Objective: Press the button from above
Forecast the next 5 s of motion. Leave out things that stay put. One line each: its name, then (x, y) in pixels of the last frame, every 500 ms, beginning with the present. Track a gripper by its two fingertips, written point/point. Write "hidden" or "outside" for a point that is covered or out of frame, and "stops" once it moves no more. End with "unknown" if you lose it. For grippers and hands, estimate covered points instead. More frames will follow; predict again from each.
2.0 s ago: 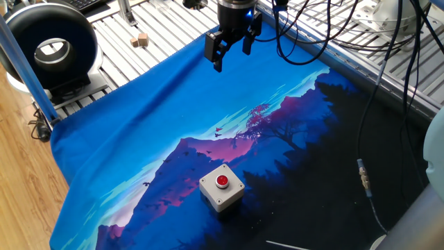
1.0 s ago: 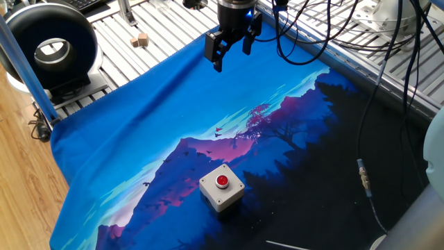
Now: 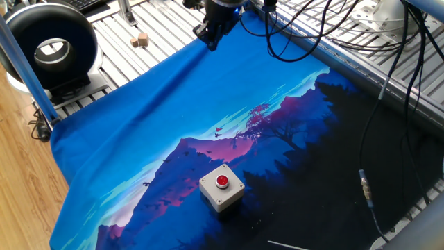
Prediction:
gripper: (210, 49)/(210, 48) (209, 53)/(210, 53) (211, 71)/(212, 71) (212, 97)/(212, 97) (221, 106)/(221, 106) (218, 105)/(219, 105) (219, 99)/(219, 99) (210, 90)/(210, 89) (203, 86)/(203, 86) (204, 97)/(204, 97) (206, 140)/(206, 140)

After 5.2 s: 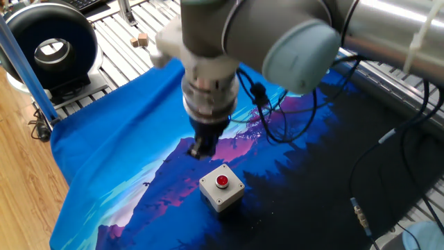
gripper: (210, 154)/(210, 154) (210, 163)/(210, 163) (222, 175)/(222, 175) (225, 176)/(226, 176) (227, 178)/(227, 178) (226, 178)/(226, 178) (227, 178)/(227, 177) (225, 181)/(225, 181) stops

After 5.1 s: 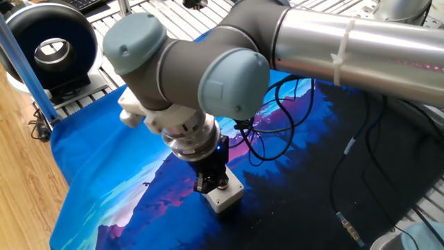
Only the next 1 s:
gripper: (224, 182)/(224, 182) (226, 178)/(227, 177) (218, 160)/(218, 159)

